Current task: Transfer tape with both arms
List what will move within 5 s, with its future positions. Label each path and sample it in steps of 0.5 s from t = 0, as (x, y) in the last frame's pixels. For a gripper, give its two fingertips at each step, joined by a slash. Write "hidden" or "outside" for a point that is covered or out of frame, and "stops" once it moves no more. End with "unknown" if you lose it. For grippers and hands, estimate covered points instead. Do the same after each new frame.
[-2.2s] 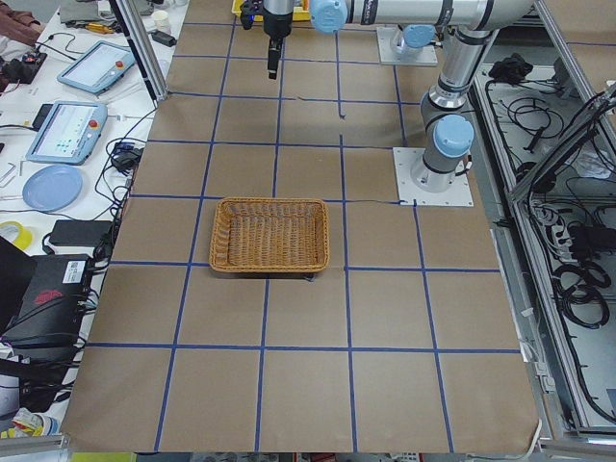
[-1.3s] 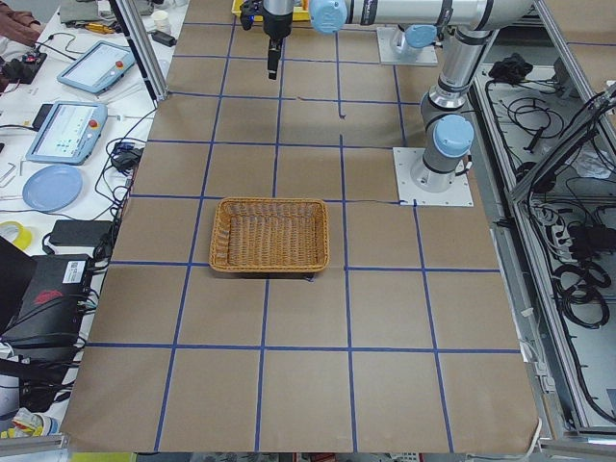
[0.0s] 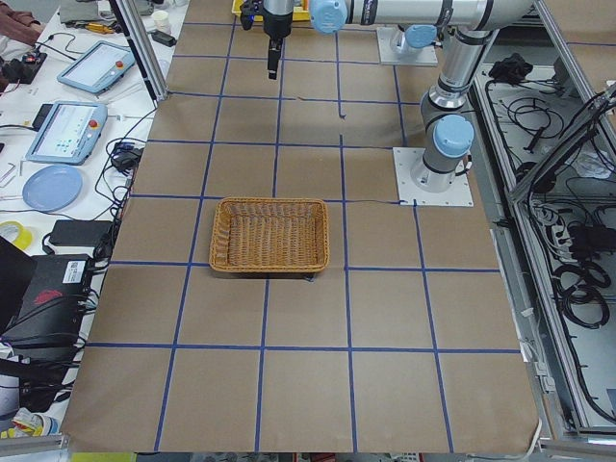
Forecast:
robot's right gripper: outside outside outside outside outside outside outside outside outside (259, 18)/(260, 15) (249, 56)/(250, 52)

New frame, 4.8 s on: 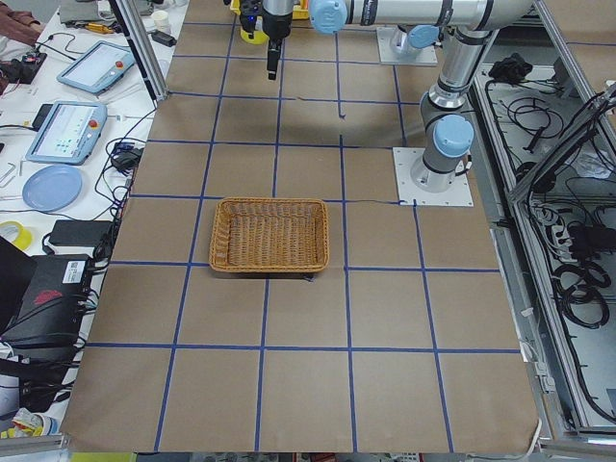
yellow tape roll: (254, 34) (259, 58) (264, 76) (268, 82) (272, 88) (274, 90) (274, 90) (274, 90) (274, 90) (272, 90) (263, 89)
robot's left gripper: (272, 80)/(275, 61) (272, 80)/(275, 61) (272, 80)/(275, 62) (272, 80)/(275, 62) (270, 80)/(273, 62) (259, 78)/(263, 59) (260, 85)/(261, 66) (262, 99)/(264, 84) (268, 103)/(270, 89) (270, 102)/(271, 95) (268, 94)/(269, 91)
robot's right gripper: (252, 40)/(254, 37) (255, 70)/(256, 67) (267, 90)/(268, 87) (270, 97)/(272, 92) (257, 60)/(262, 49) (268, 4)/outside outside stops

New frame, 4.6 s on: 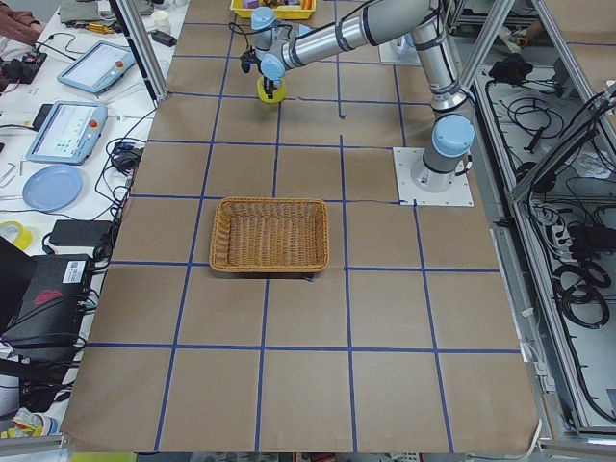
yellow tape roll: (271, 90) (260, 88) (252, 101) (252, 144) (251, 187) (253, 208) (256, 223) (258, 234) stops
robot's left gripper: (271, 99)/(271, 95) (265, 94)/(266, 90) (250, 106)/(250, 102) (240, 158)/(241, 153) (246, 208)/(247, 202) (252, 227)/(254, 221) (245, 233)/(251, 215) (234, 222)/(245, 196) (239, 135)/(247, 114) (269, 62)/(272, 45) (271, 65)/(273, 46)

